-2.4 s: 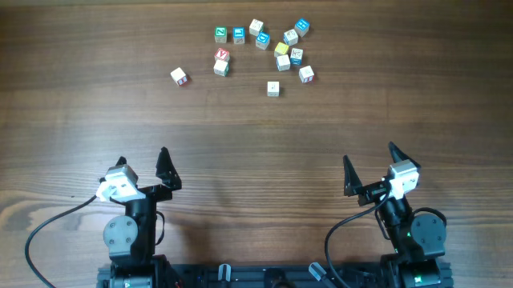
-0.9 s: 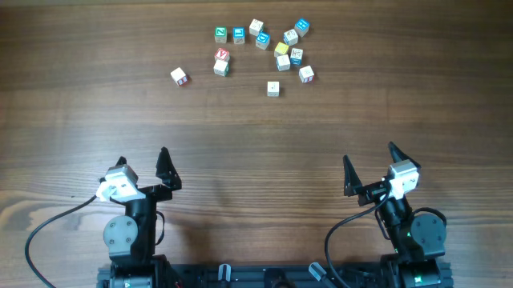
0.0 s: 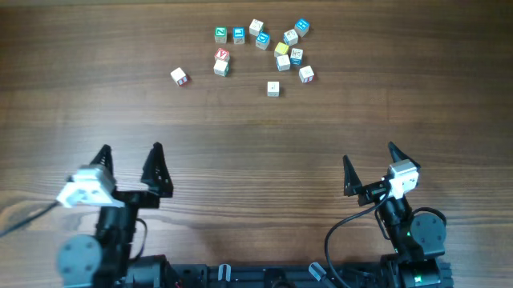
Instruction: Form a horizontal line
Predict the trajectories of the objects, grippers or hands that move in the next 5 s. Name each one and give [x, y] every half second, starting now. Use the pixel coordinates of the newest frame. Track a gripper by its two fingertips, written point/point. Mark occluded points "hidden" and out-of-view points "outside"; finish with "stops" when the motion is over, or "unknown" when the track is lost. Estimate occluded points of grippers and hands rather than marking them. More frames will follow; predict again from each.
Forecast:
white letter block with red side: [180, 77] [180, 77] [180, 77] [180, 77] [181, 78] [182, 90] [183, 102] [194, 117] hidden hidden hidden
robot's left gripper: [108, 143]/[156, 141] [135, 72]/[171, 56] [170, 76]/[174, 75] [166, 74]/[184, 66] [172, 75]/[184, 70] [172, 80]/[186, 75] [174, 88]/[182, 85] [189, 112]/[197, 109] [223, 139]/[230, 138] [224, 141]/[240, 139] [226, 138]/[236, 137]

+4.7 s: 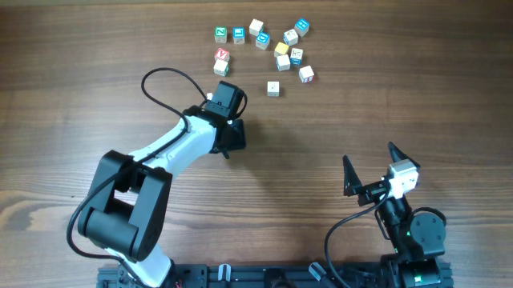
robot's left gripper: [224, 141]/[239, 140] [224, 139]/[237, 137] [211, 132]/[243, 128] [191, 116]/[226, 108] [173, 115]/[208, 104] [173, 115]/[208, 104] [174, 111]/[208, 100] [194, 48]/[194, 48] [235, 60]/[243, 58] [257, 67]/[285, 69] [266, 84]/[287, 87]

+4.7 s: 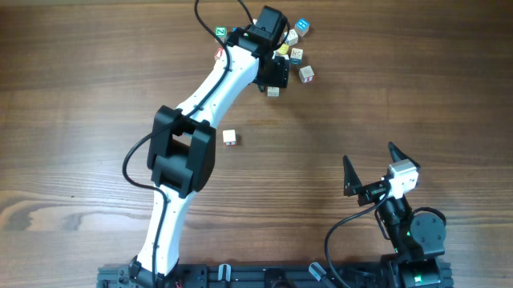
white letter block: [273, 89] [273, 89] [273, 89] [273, 88] [184, 85] [157, 116] [183, 136] [196, 137] [207, 140] stops
robot's left gripper: [257, 76]/[283, 79] [267, 84]/[287, 87] [268, 83]/[284, 84] [271, 84]/[279, 84] [182, 76]/[191, 74] [149, 109]/[160, 107] [177, 133]/[185, 130] [200, 132]/[207, 131] [198, 134]/[215, 132] [201, 136]/[212, 134] [200, 131]/[217, 127]

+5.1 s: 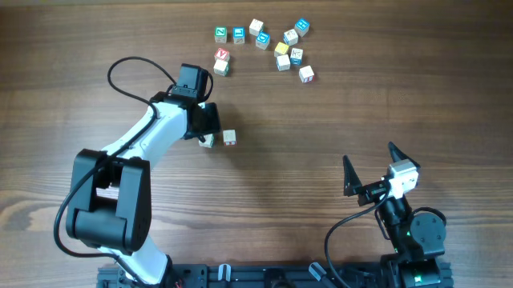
white letter block: [207, 140] [207, 140] [209, 140] [211, 140] [212, 140] [215, 139] stops
robot's left gripper: [199, 127]/[215, 124] [188, 138]/[188, 138] [196, 146]/[196, 146] [196, 138]/[196, 138] [203, 137]/[203, 137] [208, 133]/[208, 133] [209, 134]/[209, 134] [209, 134]/[210, 134] [210, 132]/[210, 132] [205, 113]/[206, 113] [189, 44]/[189, 44]

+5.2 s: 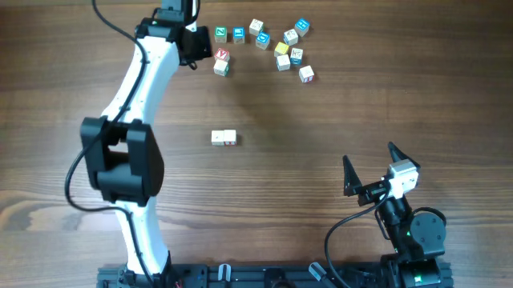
white letter block with green side: [221, 68] hidden hidden hidden [180, 114] [172, 131] hidden hidden hidden [193, 142] hidden
robot's left gripper: [199, 48]/[199, 48] [216, 63]/[240, 66] [219, 66]/[233, 68] [219, 72]/[229, 73] [181, 103]/[190, 103] [169, 127]/[178, 125] [178, 131]/[185, 129] [188, 138]/[195, 136] [188, 139]/[196, 137] [185, 140]/[200, 137] [188, 135]/[198, 134]

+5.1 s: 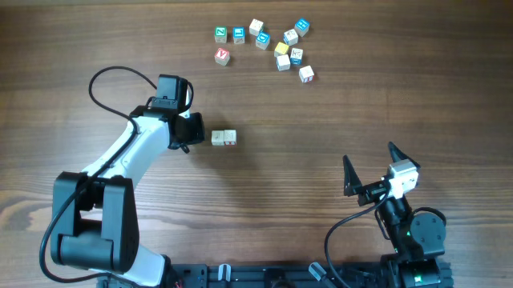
robot's left gripper: [188, 135]/[198, 133] [183, 134]/[207, 129] [168, 130]/[174, 127] [171, 145]/[171, 145] [176, 145]/[176, 145] [177, 146]/[177, 146] [177, 146]/[177, 146] [179, 146]/[179, 146] [182, 139]/[182, 139] [183, 135]/[183, 135] [183, 132]/[183, 132]

